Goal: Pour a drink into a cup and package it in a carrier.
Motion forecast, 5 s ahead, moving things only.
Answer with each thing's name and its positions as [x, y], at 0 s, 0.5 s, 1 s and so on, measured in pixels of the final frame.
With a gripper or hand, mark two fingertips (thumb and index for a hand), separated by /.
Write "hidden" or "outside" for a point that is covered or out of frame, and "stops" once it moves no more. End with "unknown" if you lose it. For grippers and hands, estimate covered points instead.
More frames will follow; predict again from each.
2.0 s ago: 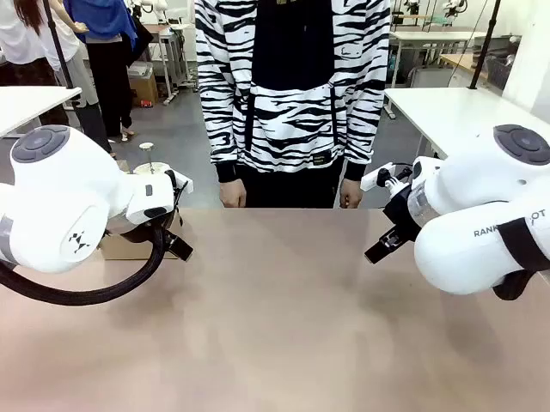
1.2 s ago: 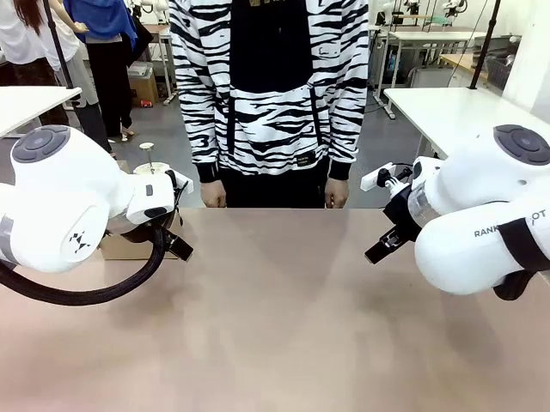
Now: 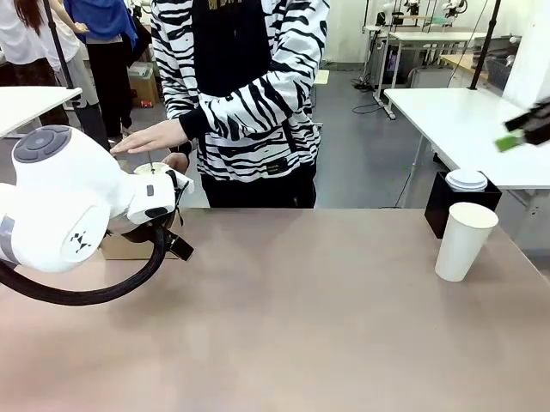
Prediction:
white paper cup: [464, 241] [464, 241] [464, 241] [464, 241] [464, 241] [464, 241] [464, 241] [464, 241] [462, 239] [458, 235] [454, 231]
glass French press: [158, 196] [158, 196] [158, 196] [158, 196] [158, 196] [158, 196] [158, 196] [163, 196] [179, 183] [203, 162] [226, 141]
hand on the left: [168, 162]/[173, 174] [168, 163]/[174, 174] [169, 163]/[175, 175] [170, 164]/[175, 175] [170, 164]/[175, 175] [170, 165]/[175, 175] [170, 165]/[175, 175] [175, 166]/[179, 176] [186, 153]/[189, 164] [201, 131]/[202, 144] [216, 109]/[215, 123]
hand on the right: [132, 149]/[112, 152] [136, 159]/[116, 158] [139, 163]/[119, 160] [141, 165]/[121, 161] [144, 168]/[124, 163] [147, 169]/[126, 165] [149, 170]/[129, 167] [151, 167]/[131, 165] [170, 152]/[151, 150] [200, 128]/[183, 125] [230, 105]/[214, 101]
robot's right gripper: [509, 130]/[501, 147] [528, 153]/[525, 173] [529, 150]/[527, 170] outside [508, 223]/[515, 245] [508, 224]/[514, 246] [488, 229]/[491, 248] [475, 233]/[476, 251] [457, 233]/[458, 251] [439, 233]/[440, 248] [440, 233]/[441, 247]

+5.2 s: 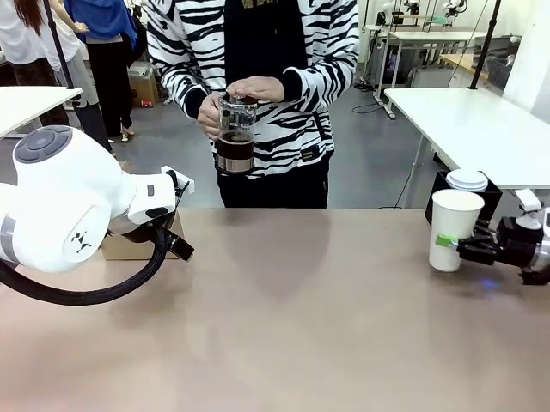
white paper cup: [453, 229] [370, 185] [351, 188] [349, 191] stops
glass French press: [235, 133] [246, 119] [276, 126] [300, 139] [310, 146] [314, 148] [315, 148] [316, 147] [317, 147] [313, 152] [282, 151]
hand on the left: [222, 100]/[221, 115] [229, 82]/[232, 100] [264, 92]/[263, 108] [294, 107]/[290, 122] [313, 113]/[305, 128] [325, 114]/[315, 129] [329, 114]/[319, 128] [333, 114]/[324, 127] [336, 114]/[327, 127] [311, 121]/[305, 137] [268, 123]/[266, 138]
hand on the right: [242, 95]/[227, 91] [260, 82]/[245, 75] [285, 79]/[284, 81] [305, 87]/[316, 101] [316, 96]/[331, 116] [321, 101]/[340, 123] [323, 102]/[344, 126] [326, 104]/[347, 129] [327, 105]/[349, 131] [312, 105]/[335, 121] [285, 110]/[279, 109]
robot's right gripper: [434, 223]/[434, 238] [361, 183]/[354, 193] [340, 186]/[332, 194] stops

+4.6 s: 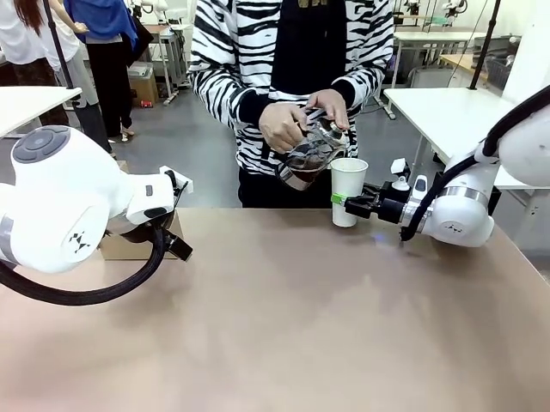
glass French press: [312, 153] [275, 151] [210, 177] [158, 198] stops
hand on the left: [305, 123]/[300, 139] [259, 123]/[258, 138] [209, 144]/[209, 157] [172, 165]/[173, 176] [190, 187]/[186, 196] [209, 204]/[203, 212] [228, 204]/[223, 213] [246, 204]/[240, 214] [265, 204]/[259, 213] [286, 200]/[283, 213] [309, 194]/[312, 214]
hand on the right: [308, 105]/[332, 118] [279, 112]/[266, 106] [215, 137]/[200, 136] [178, 160]/[164, 164] [250, 176]/[248, 182] [321, 186]/[326, 196] [388, 173]/[402, 174] [445, 162]/[466, 155] [450, 162]/[465, 168] [423, 159]/[434, 171] [376, 154]/[383, 169]

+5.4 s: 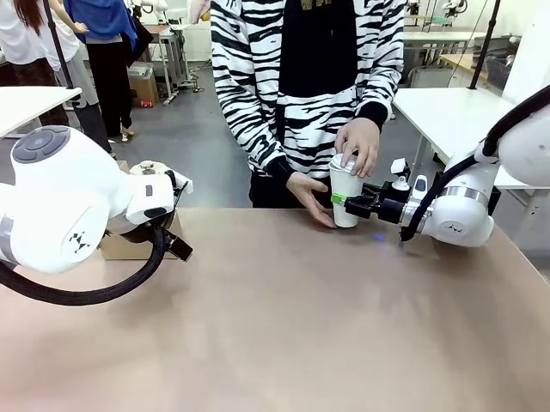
white paper cup: [346, 191] [346, 192] [346, 192] [347, 193] [347, 193] [347, 193] [351, 185] [376, 138] [417, 74] [419, 74] [421, 75]
glass French press: [156, 198] [156, 198] [156, 198] [156, 198] [156, 198] [156, 198] [156, 198] [164, 196] [207, 183] [291, 157] [375, 131]
white plastic lid: [347, 163] [349, 164] [351, 166] [353, 167] [353, 167] [352, 167] [357, 158] [384, 105] [429, 27] [432, 26] [434, 25]
hand on the left: [327, 189]/[334, 215] [332, 186]/[336, 211] [334, 185]/[337, 209] [314, 189]/[314, 211] [263, 198]/[259, 212] [215, 200]/[208, 209] [184, 178]/[176, 187] [175, 160]/[166, 168] [211, 148]/[201, 155] [287, 131]/[281, 140] [364, 114]/[361, 124]
hand on the right: [338, 150]/[343, 167] [335, 155]/[342, 169] [333, 161]/[341, 173] [334, 165]/[340, 178] [335, 174]/[341, 185] [336, 181]/[341, 192] [339, 185]/[342, 195] [349, 196]/[345, 203] [357, 184]/[353, 191] outside outside
robot's right gripper: [339, 188]/[331, 197] [339, 188]/[332, 197] [340, 188]/[332, 197] [339, 189]/[332, 198] [339, 189]/[332, 198] [339, 189]/[332, 198] [340, 188]/[332, 197] [368, 131]/[361, 138] [401, 73]/[396, 78] [405, 75]/[401, 79] [405, 76]/[400, 80]

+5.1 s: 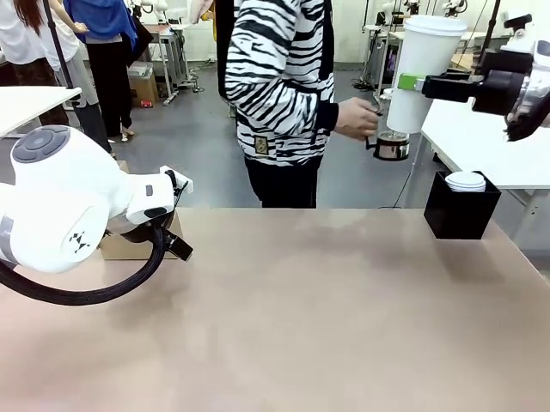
glass French press: [392, 125] [410, 96] hidden hidden [475, 81] [483, 87] stops
cardboard cup carrier: [137, 227] [137, 227] [137, 227] [137, 227] [137, 227] [137, 227] [138, 227] [137, 229] [177, 235] [217, 242] [250, 253]
short white lidded cup: hidden [109, 215] [109, 215] [109, 215] [109, 215] [109, 215] [109, 214] [109, 212] [148, 218] [188, 225] [220, 237]
hand on the left: [379, 111]/[377, 121] [397, 81]/[397, 92] outside outside outside outside outside outside outside outside [292, 137]/[288, 143]
hand on the right: outside outside outside outside outside outside outside [457, 112]/[470, 108] [424, 118]/[431, 118] [391, 123]/[392, 127] [368, 130]/[365, 137]
robot's left gripper: [189, 257]/[160, 238] [181, 244]/[151, 225] [147, 179]/[109, 165] [144, 175]/[105, 167] [131, 176]/[127, 175] [129, 177]/[126, 176] [126, 178]/[125, 178] [128, 176]/[127, 176] [147, 137]/[146, 136] [211, 154]/[210, 154] [270, 201]/[269, 201]

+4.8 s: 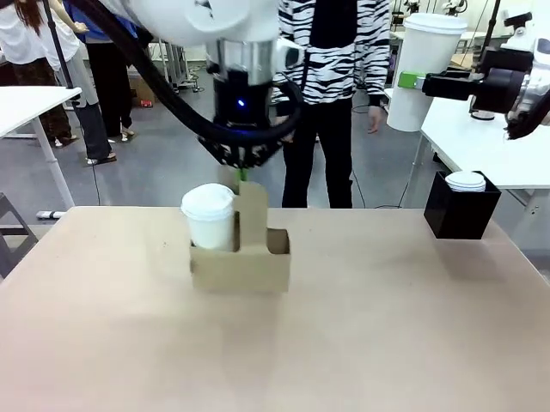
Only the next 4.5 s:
white paper cup: [422, 74] [422, 74] [422, 74] [416, 78] [405, 85] [378, 119] [339, 170] [333, 187] [323, 208] [317, 228]
glass French press: [485, 90] [485, 90] [485, 90] [485, 90] [485, 90] hidden hidden hidden [488, 103] [488, 103]
white plastic lid: [435, 24] [435, 24] [435, 24] [429, 29] [418, 37] [387, 73] [343, 126] [339, 144] [329, 169] [321, 191]
cardboard cup carrier: [241, 245] [263, 266] [285, 286] [294, 294] stops
short white lidded cup: [211, 228] [233, 250] [255, 273] [264, 282] stops
hand on the left: [292, 137]/[288, 143] outside outside outside [223, 182]/[222, 191] [231, 187]/[230, 197] [245, 197]/[243, 205] [241, 202]/[236, 211] [240, 205]/[234, 215] [250, 205]/[244, 215]
hand on the right: [371, 126]/[369, 133] [362, 136]/[360, 143] [353, 146]/[351, 152] [340, 155]/[338, 162] [324, 163]/[321, 173] [332, 179]/[330, 188] [357, 200]/[357, 208] outside outside outside
robot's left gripper: [246, 182]/[245, 182] [293, 227]/[292, 227] [296, 241]/[295, 241] [298, 239]/[296, 239] [313, 207]/[267, 209] [243, 157]/[198, 158] [169, 190]/[141, 178] [171, 191]/[143, 180] [128, 202]/[107, 184] [123, 207]/[106, 189]
robot's right gripper: [405, 74]/[400, 78] [405, 74]/[400, 78] [405, 74]/[400, 78] [405, 74]/[400, 78] [403, 75]/[399, 79] [331, 126]/[336, 133] [312, 170]/[331, 184] [312, 174]/[330, 188] [298, 207]/[315, 224] [292, 228]/[309, 246]

